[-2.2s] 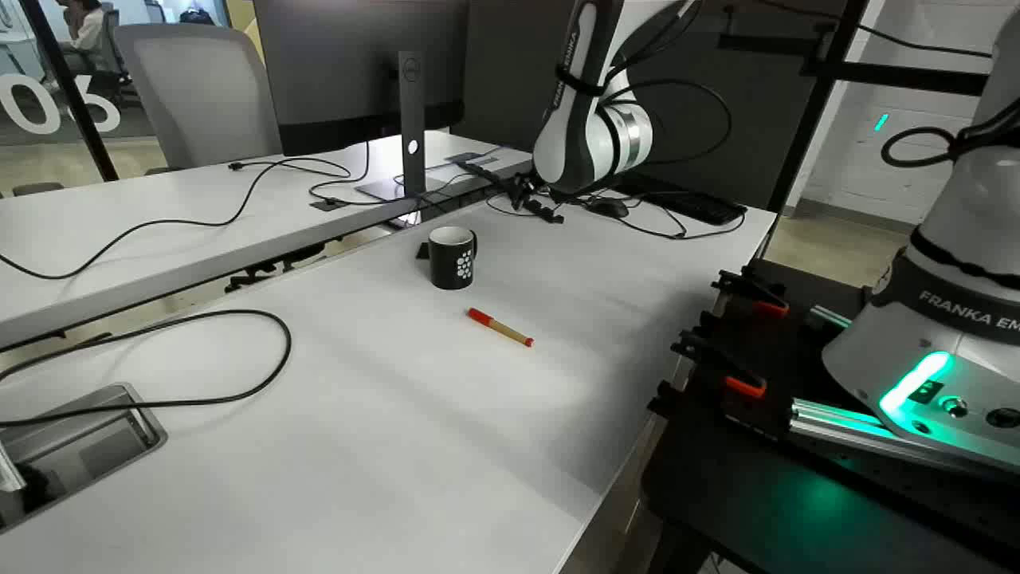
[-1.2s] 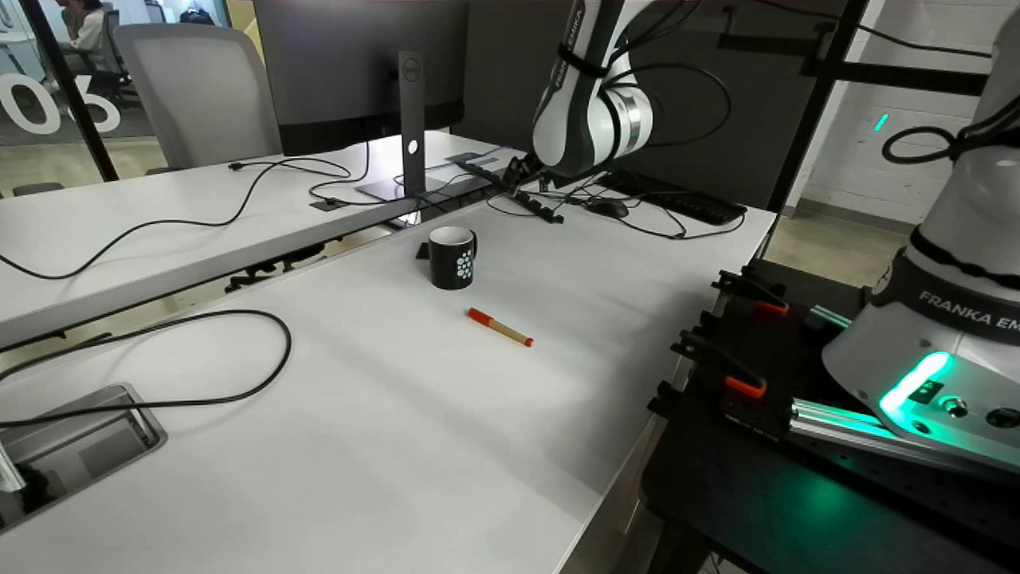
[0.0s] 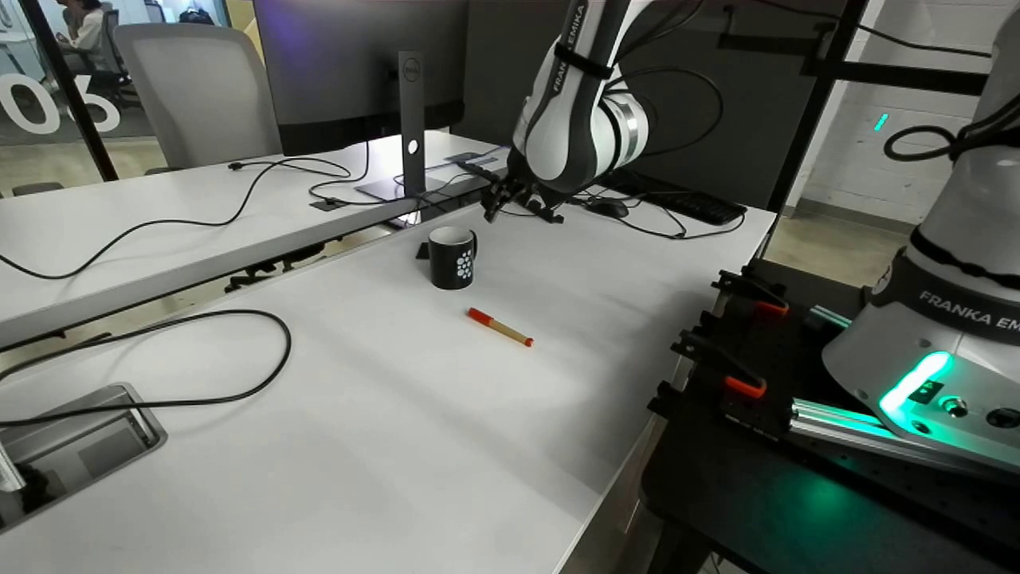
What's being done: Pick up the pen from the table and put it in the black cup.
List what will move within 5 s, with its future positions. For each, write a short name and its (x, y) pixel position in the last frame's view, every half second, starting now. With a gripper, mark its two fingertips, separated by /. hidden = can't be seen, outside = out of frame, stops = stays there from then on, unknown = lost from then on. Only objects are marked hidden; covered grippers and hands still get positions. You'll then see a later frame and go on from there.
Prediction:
gripper: (520, 204)/(489, 220) (492, 213)/(460, 230) (503, 241)/(472, 260) (521, 252)/(491, 273) (522, 259)/(492, 280) (510, 284)/(479, 306) (510, 297)/(477, 319) (523, 297)/(490, 319) (521, 306)/(489, 329) (527, 308)/(495, 329) (517, 308)/(486, 330)

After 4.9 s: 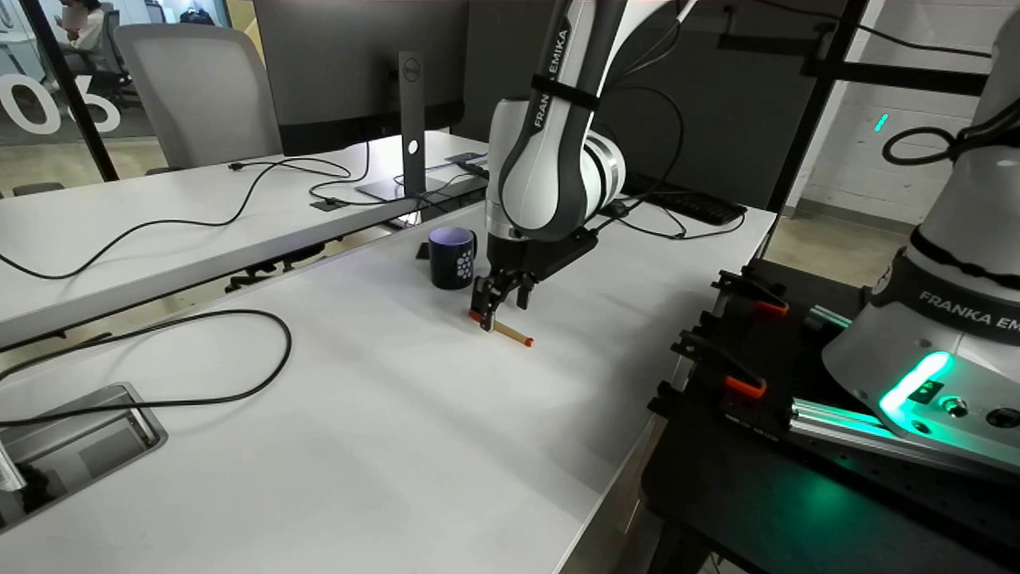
gripper: (521, 307)/(489, 329) (511, 310)/(479, 334) (509, 312)/(477, 335) (505, 314)/(472, 337) (503, 316)/(471, 340) (504, 316)/(471, 340) (506, 316)/(474, 340) (514, 320)/(482, 344) (510, 326)/(488, 341) (501, 332)/(494, 337) (501, 332)/(494, 337)

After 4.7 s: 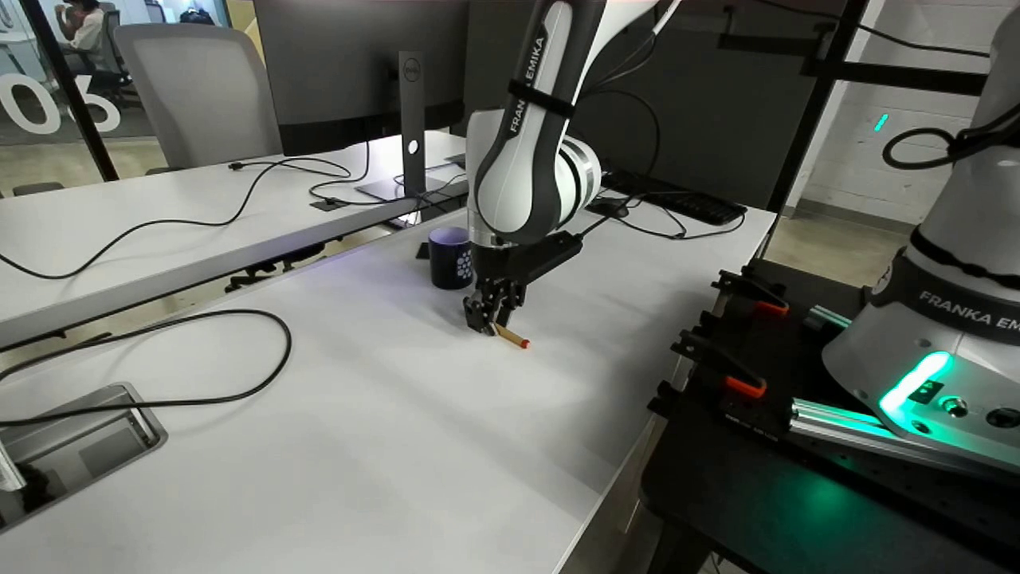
tan pen with red cap: (499, 328) (496, 327) (494, 316) (499, 299) (505, 282) (503, 272) (503, 263) (506, 250) (497, 289) stops
gripper: (501, 332)/(494, 337) (500, 332)/(492, 337) (497, 320)/(489, 325) (513, 303)/(506, 308) (509, 285)/(501, 291) (506, 275)/(499, 280) (506, 265)/(498, 270) (508, 247)/(500, 253) (511, 237)/(495, 249) (525, 279)/(494, 306) (522, 286)/(489, 311)

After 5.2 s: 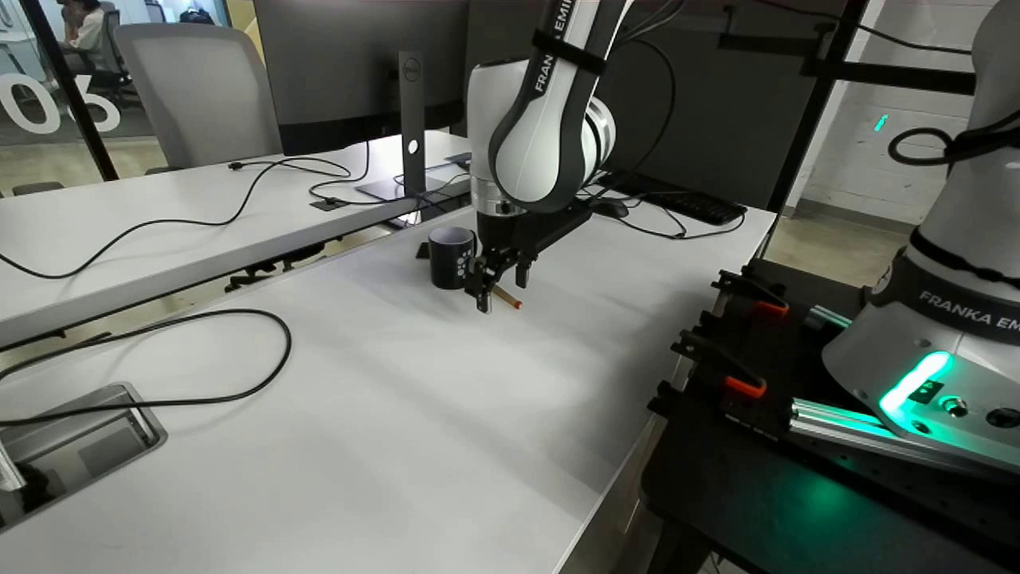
gripper: (520, 287)/(487, 311) (520, 287)/(487, 311) (517, 288)/(482, 312) (516, 286)/(480, 309) (520, 283)/(482, 305) (522, 286)/(482, 307) (521, 286)/(482, 307) (548, 281)/(517, 305) (547, 274)/(518, 299) (541, 266)/(513, 293) (542, 261)/(514, 289)

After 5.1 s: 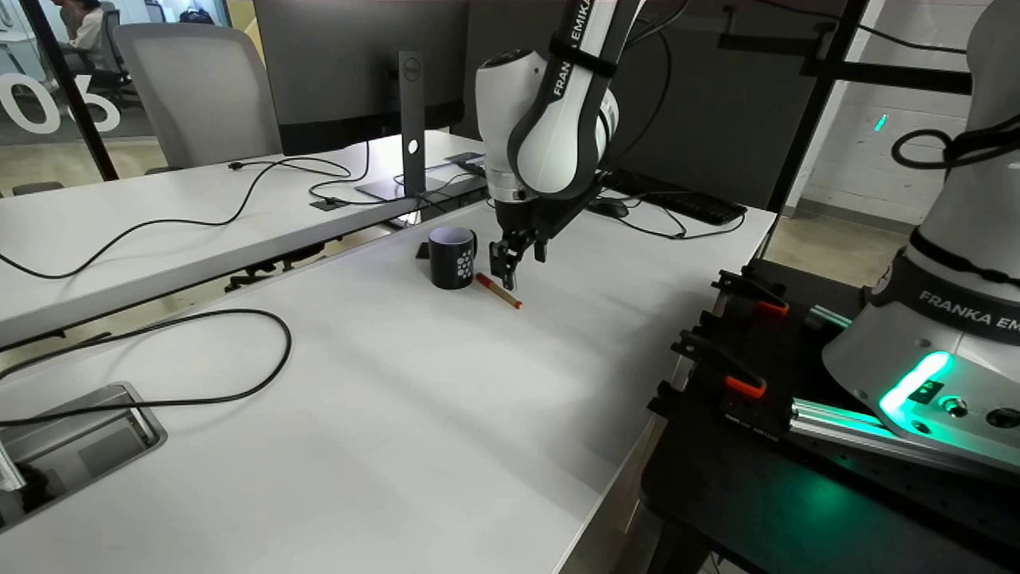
gripper: (540, 261)/(513, 288) (516, 255)/(486, 279) (507, 259)/(472, 277) (510, 266)/(476, 283) (513, 270)/(479, 287) (513, 274)/(478, 291) (511, 276)/(476, 292) (511, 276)/(477, 292) (511, 283)/(477, 298) (510, 285)/(475, 299) (505, 290)/(480, 301)

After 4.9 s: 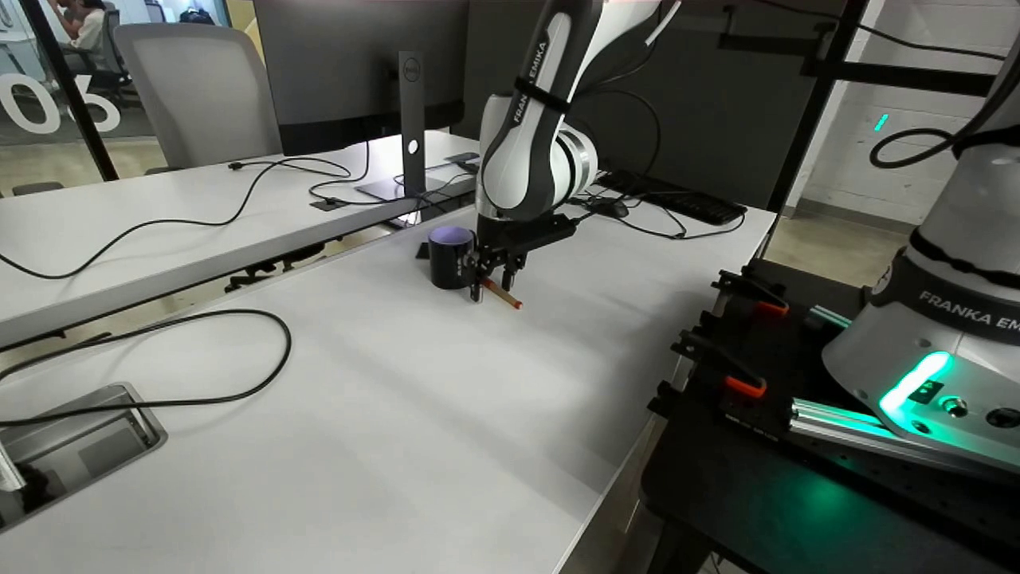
tan pen with red cap: (499, 290) (491, 293) (490, 290) (489, 288) (490, 287) (498, 288) (512, 290) (520, 297) stops
gripper: (507, 289)/(478, 300) (496, 295)/(488, 299) (493, 294)/(488, 297) (495, 288)/(489, 291) (494, 288)/(489, 291) (501, 290)/(496, 293) (519, 291)/(513, 294) (540, 294)/(521, 308) (544, 289)/(518, 313) (539, 289)/(514, 313) (536, 297)/(517, 314)

